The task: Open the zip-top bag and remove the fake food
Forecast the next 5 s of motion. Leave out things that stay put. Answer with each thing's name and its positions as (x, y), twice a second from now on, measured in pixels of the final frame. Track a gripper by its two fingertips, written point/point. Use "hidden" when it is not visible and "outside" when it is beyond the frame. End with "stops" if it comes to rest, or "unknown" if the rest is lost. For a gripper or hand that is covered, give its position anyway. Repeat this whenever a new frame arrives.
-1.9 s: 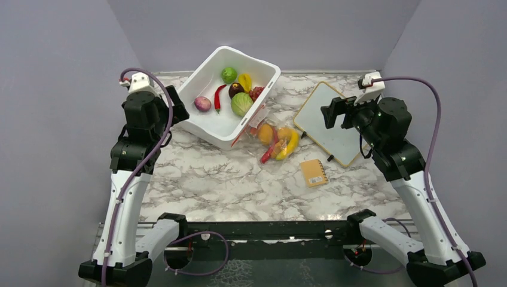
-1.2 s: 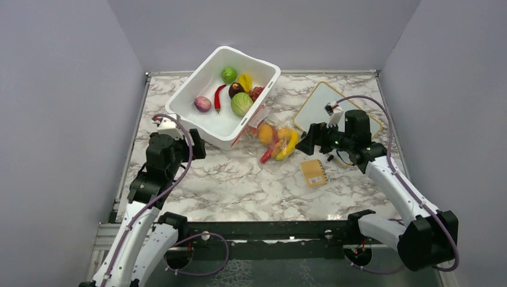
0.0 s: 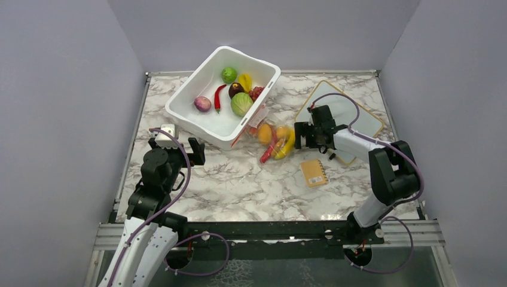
yellow-framed whiteboard: (339, 122) (348, 115) (349, 113) (353, 110) (355, 107) (356, 106) (363, 102) (370, 97) stops
robot's left gripper: (178, 143)/(203, 143) (178, 143)/(203, 143) (178, 143)/(203, 143) (178, 143)/(203, 143) (178, 143)/(203, 143) (178, 143)/(203, 143) (179, 143)/(204, 143) (182, 142)/(206, 143) (211, 115)/(232, 121) (231, 121)/(248, 127) (223, 118)/(242, 124)
robot's right gripper: (296, 145)/(317, 144) (305, 132)/(325, 133) (311, 128)/(330, 129) (314, 125)/(332, 126) (313, 114)/(331, 115) (312, 124)/(330, 126) (320, 114)/(337, 117) (321, 111)/(338, 114) (310, 113)/(325, 117) (305, 140)/(317, 144) (294, 170)/(305, 173)

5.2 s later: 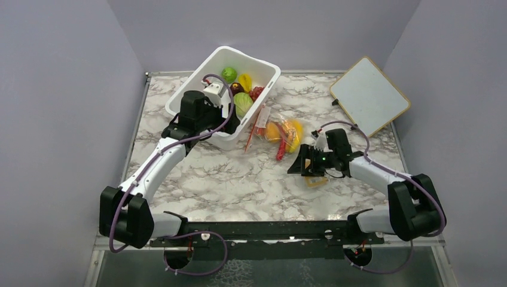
clear zip-top bag with fake food: (276, 134) (276, 134) (276, 134) (276, 134) (276, 134) (276, 134) (276, 135) (278, 171) (276, 189) stops
small orange spiral notebook: (314, 173) (325, 176) (339, 180) (355, 184) (367, 186) stops
robot's left gripper: (219, 114)/(239, 121) (216, 113)/(237, 120) (216, 113)/(237, 120) (215, 112)/(236, 119) (222, 116)/(241, 123) (228, 132)/(246, 138) (226, 165)/(242, 164) (225, 168)/(239, 164) (231, 168)/(245, 167) (238, 175)/(247, 173) (243, 180)/(249, 179)
robot's right gripper: (289, 171)/(301, 174) (298, 155)/(314, 164) (302, 162)/(318, 167) (318, 162)/(335, 173) (324, 148)/(337, 158) (292, 134)/(305, 138) (280, 108)/(293, 110) (283, 162)/(293, 162) (283, 169)/(293, 167) (282, 162)/(292, 160) (281, 160)/(291, 158)

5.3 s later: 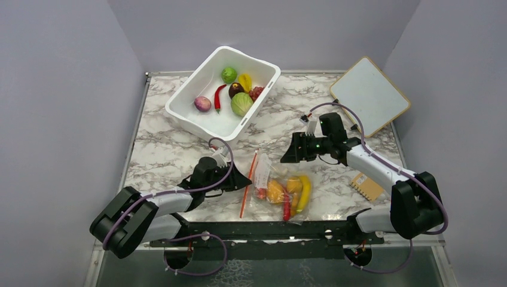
clear zip-top bag with fake food: (276, 189) (276, 177) (273, 164) (267, 158) (266, 165) (265, 172) (265, 170) (264, 173) stops
robot's left gripper: (249, 181)/(252, 181) (254, 177)/(254, 177) (262, 143)/(262, 143) (268, 143)/(268, 143) (267, 154)/(267, 154) (267, 158)/(267, 158) (267, 159)/(267, 159) (266, 159)/(266, 159) (266, 159)/(266, 159) (271, 140)/(274, 157) (298, 129)/(302, 153)
robot's right gripper: (281, 160)/(291, 159) (282, 157)/(293, 153) (294, 136)/(308, 124) (311, 129)/(317, 124) (308, 153)/(312, 133) (296, 158)/(295, 136) (294, 156)/(293, 142) (293, 153)/(293, 147) (294, 155)/(294, 153) stops

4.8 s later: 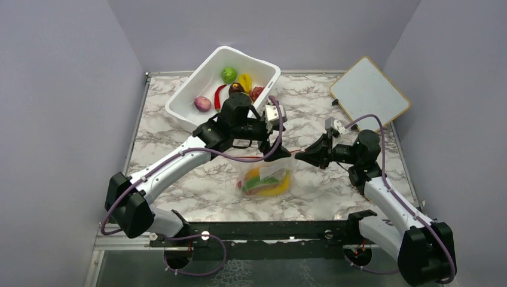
clear zip-top bag with fake food: (265, 175) (265, 176) (265, 176) (265, 176) (266, 175) (267, 175) (271, 172) (276, 168) (280, 165) (284, 160) (285, 159)
robot's left gripper: (287, 130)/(291, 154) (304, 135)/(306, 153) (304, 147)/(304, 152) (305, 151)/(305, 154) (304, 152)/(304, 152) (296, 153)/(296, 153) (294, 153)/(294, 153) (293, 151)/(293, 151) (265, 145)/(265, 146) (249, 142)/(249, 142) (247, 140)/(247, 141)
robot's right gripper: (295, 156)/(295, 155) (296, 158)/(296, 157) (296, 158)/(296, 157) (296, 159)/(296, 158) (297, 157)/(297, 156) (298, 158)/(299, 156) (297, 158)/(298, 146) (300, 149)/(300, 148) (313, 138)/(314, 138) (319, 136)/(320, 135) (322, 136)/(323, 136)

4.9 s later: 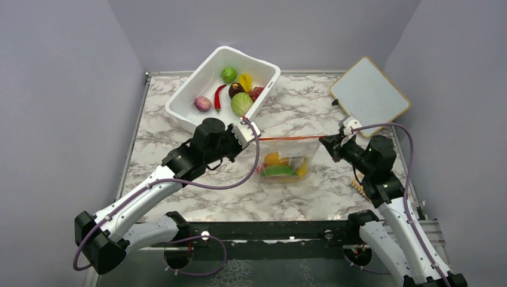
robot's left gripper: (247, 140)/(247, 141) (246, 140)/(246, 141) (248, 143)/(249, 143) (250, 143)/(250, 144) (251, 144)/(251, 144) (251, 144)/(251, 144) (249, 144)/(249, 145) (233, 122)/(251, 141) (246, 136)/(263, 135) (273, 154)/(285, 147) (281, 152)/(289, 144)
robot's right gripper: (321, 137)/(322, 136) (318, 139)/(320, 137) (309, 136)/(315, 123) (299, 133)/(302, 124) (291, 139)/(293, 132) (290, 138)/(290, 136) (291, 136)/(291, 135) (292, 138)/(292, 138) (294, 138)/(294, 138) stops

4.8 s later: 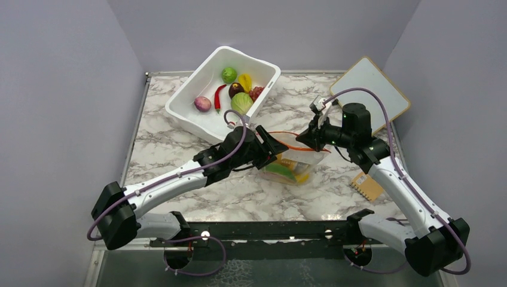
clear zip-top bag with fake food: (293, 159) (294, 159) (294, 159) (295, 158) (295, 155) (300, 153) (311, 151) (319, 149) stops
robot's left gripper: (277, 156)/(287, 147) (284, 148)/(289, 142) (286, 147)/(288, 144) (288, 145)/(288, 145) (287, 145)/(287, 145) (301, 133)/(301, 133) (324, 126)/(324, 126) (282, 159)/(294, 158) (283, 160)/(296, 152) (293, 151)/(300, 144) (298, 151)/(299, 150)
robot's right gripper: (296, 138)/(297, 137) (296, 139)/(297, 139) (297, 141)/(298, 140) (296, 143)/(299, 138) (292, 136)/(294, 133) (314, 118)/(314, 118) (352, 108)/(353, 108) (315, 143)/(316, 143) (310, 138)/(310, 139) stops

